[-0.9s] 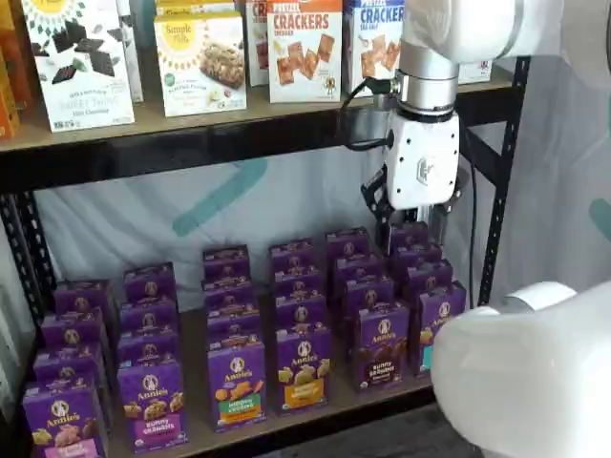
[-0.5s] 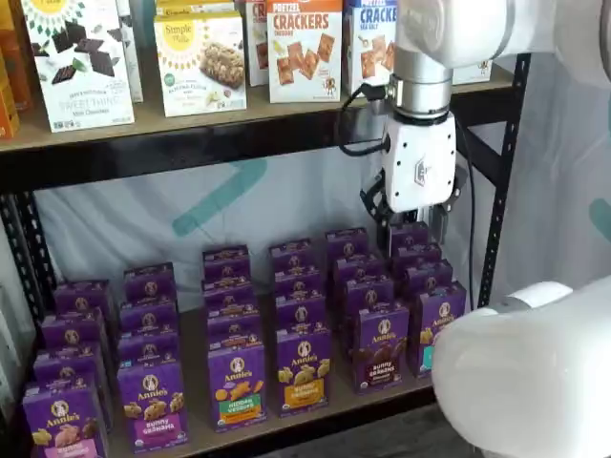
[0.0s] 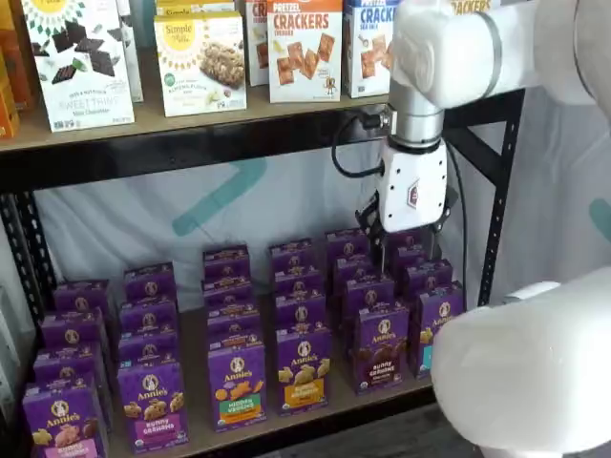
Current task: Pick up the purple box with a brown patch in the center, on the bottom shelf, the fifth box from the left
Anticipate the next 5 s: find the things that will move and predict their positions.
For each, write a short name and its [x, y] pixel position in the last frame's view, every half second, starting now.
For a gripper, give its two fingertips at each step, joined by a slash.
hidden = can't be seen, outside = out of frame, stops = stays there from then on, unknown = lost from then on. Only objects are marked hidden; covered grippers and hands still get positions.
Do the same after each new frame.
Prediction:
white gripper with two black fingers: [381, 275]/[431, 260] [371, 288]/[420, 275] [367, 298]/[414, 284] [365, 304]/[411, 292] [363, 311]/[407, 300] [363, 317]/[405, 306] [364, 319]/[405, 308] [364, 323]/[403, 313] [362, 329]/[400, 318] [365, 325]/[402, 314] [367, 322]/[403, 310]

